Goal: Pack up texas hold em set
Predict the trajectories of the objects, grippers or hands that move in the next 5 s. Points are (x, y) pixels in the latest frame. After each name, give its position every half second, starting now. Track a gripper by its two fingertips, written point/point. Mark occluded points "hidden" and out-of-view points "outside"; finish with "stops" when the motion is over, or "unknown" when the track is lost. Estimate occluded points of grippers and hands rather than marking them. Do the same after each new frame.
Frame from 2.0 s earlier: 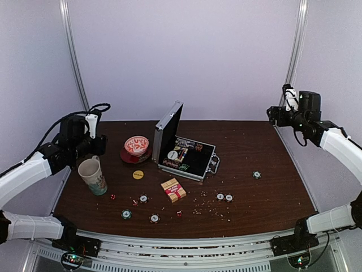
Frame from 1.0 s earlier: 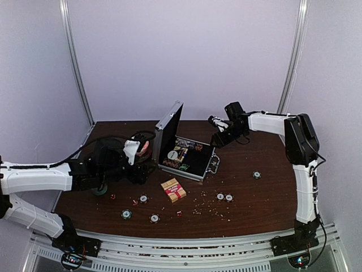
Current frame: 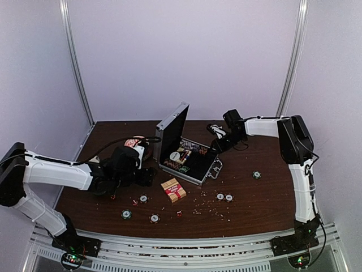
aluminum poker case: (183, 149) (187, 150) (192, 149) (198, 147) (201, 152) (201, 153) (200, 150) (200, 147) stops
robot's left gripper: (140, 166)/(157, 172) (144, 156)/(162, 160) (153, 144)/(169, 150) (161, 133)/(177, 139) (168, 129)/(183, 136) (167, 126)/(182, 133) (167, 120)/(182, 129) (165, 114)/(180, 121) (164, 114)/(179, 122) (154, 117)/(172, 128) (144, 139)/(162, 150)
robot's right gripper: (211, 152)/(215, 151) (215, 156)/(219, 155) (218, 161)/(222, 159) (219, 165)/(225, 162) (219, 171)/(225, 168) (223, 171)/(228, 169) (232, 162)/(237, 160) (232, 163)/(237, 160) (232, 163)/(238, 160) (234, 161)/(239, 158) (235, 158)/(240, 154)

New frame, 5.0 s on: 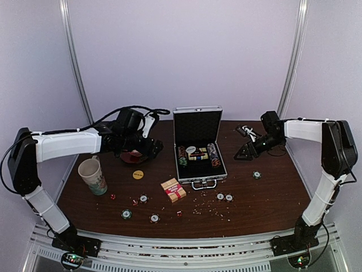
red and yellow card box: (174, 190) (174, 190) (174, 190) (174, 190) (167, 192) (162, 193) (161, 193) (161, 193) (161, 193) (174, 170) (190, 156)
robot's left gripper: (144, 137)/(162, 148) (147, 159)/(167, 167) (159, 181)/(181, 188) (164, 179)/(186, 185) (160, 183)/(181, 190) (149, 185)/(170, 195) (147, 181)/(168, 190) (151, 187)/(172, 195) (154, 188)/(169, 194) (163, 171)/(174, 182) (190, 141)/(196, 155)
robot's right gripper: (235, 158)/(240, 154) (235, 158)/(240, 154) (236, 159)/(241, 154) (236, 159)/(241, 155) (236, 161)/(241, 157) (234, 164)/(239, 160) stops

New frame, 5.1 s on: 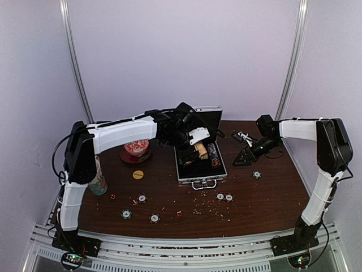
red and yellow card box: (193, 154) (196, 166) (196, 167) (196, 167) (197, 167) (200, 167) stops
robot's left gripper: (191, 145)/(197, 159) (200, 144)/(204, 159) (188, 146)/(194, 160) (180, 157)/(181, 157) (184, 163)/(184, 163) (189, 162)/(189, 162) (192, 162)/(192, 162) (195, 161)/(195, 161) (198, 163)/(198, 163) (194, 161)/(194, 161) (182, 173)/(182, 173)

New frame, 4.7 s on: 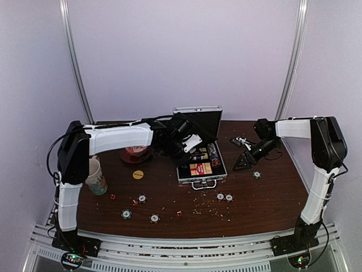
robot's left gripper: (187, 162)/(187, 162) (183, 174)/(183, 174) (183, 162)/(183, 162) (182, 164)/(182, 164) (175, 152)/(181, 162) (174, 198)/(179, 210) (179, 207)/(181, 217) (180, 210)/(181, 215) (185, 201)/(186, 204) (197, 160)/(199, 163) (193, 157)/(196, 159)

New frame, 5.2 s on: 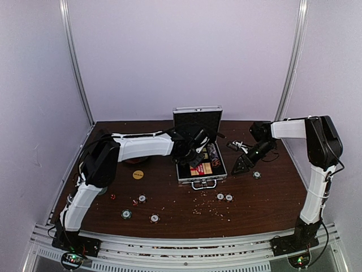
robot's left gripper: (194, 157)/(196, 159) (194, 155)/(197, 158) (193, 154)/(197, 157) (156, 159)/(163, 164) (130, 193)/(139, 199) (130, 196)/(138, 200) (132, 202)/(136, 204) (147, 177)/(150, 178) (189, 158)/(191, 159) (199, 157)/(201, 158) (199, 159)/(201, 161)

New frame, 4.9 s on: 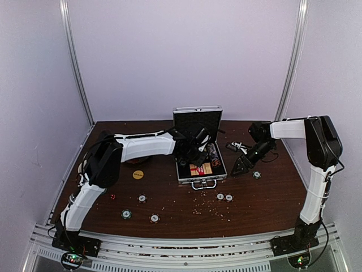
robot's left gripper: (199, 159)/(201, 160) (199, 160)/(201, 161) (198, 160)/(201, 162) (193, 150)/(198, 153) (147, 180)/(153, 183) (111, 189)/(123, 193) (109, 194)/(119, 197) (115, 194)/(123, 196) (118, 195)/(123, 197) (127, 181)/(130, 182) (170, 162)/(173, 164)

